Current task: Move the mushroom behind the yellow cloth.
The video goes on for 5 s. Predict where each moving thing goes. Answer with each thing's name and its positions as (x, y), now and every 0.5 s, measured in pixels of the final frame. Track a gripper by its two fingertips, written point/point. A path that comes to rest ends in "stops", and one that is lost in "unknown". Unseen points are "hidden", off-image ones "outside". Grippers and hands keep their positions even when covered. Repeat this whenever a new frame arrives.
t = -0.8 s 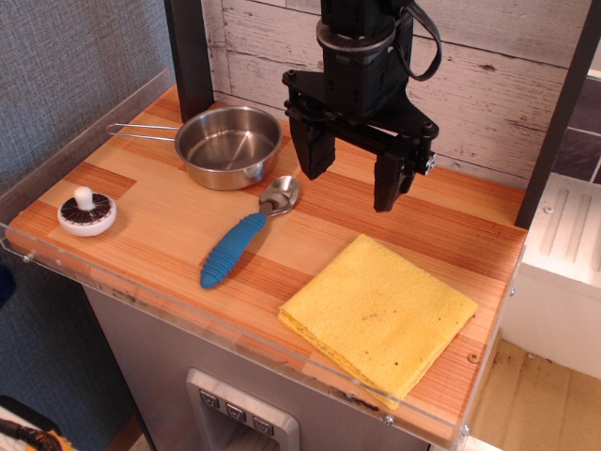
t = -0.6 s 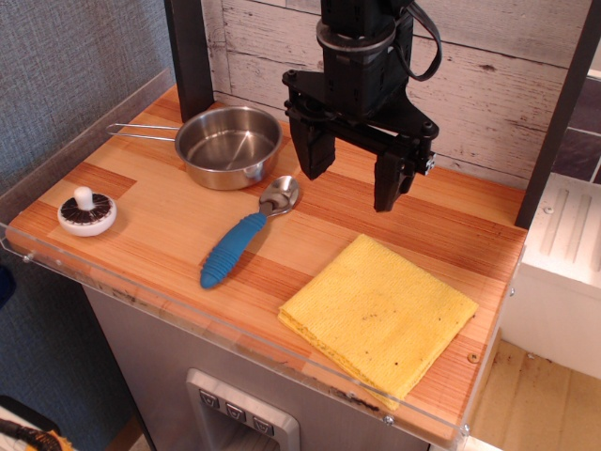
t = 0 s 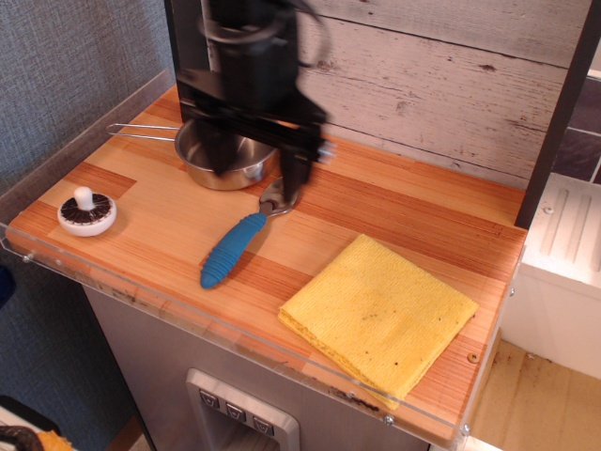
white and brown toy mushroom: (87, 213) (87, 213) (87, 213) (87, 213) (87, 213) (93, 213) (147, 205) (273, 184) (400, 163) (436, 194) (434, 208)
black robot gripper: (222, 173)/(289, 202) (116, 192)/(180, 213) (70, 198)/(131, 215) (50, 204)/(111, 219) (46, 210)/(106, 225) (67, 215)/(97, 223) (130, 210)/(143, 213) (259, 189)/(272, 193) (387, 168)/(400, 172) (414, 183)/(441, 194) (397, 172)/(446, 193)

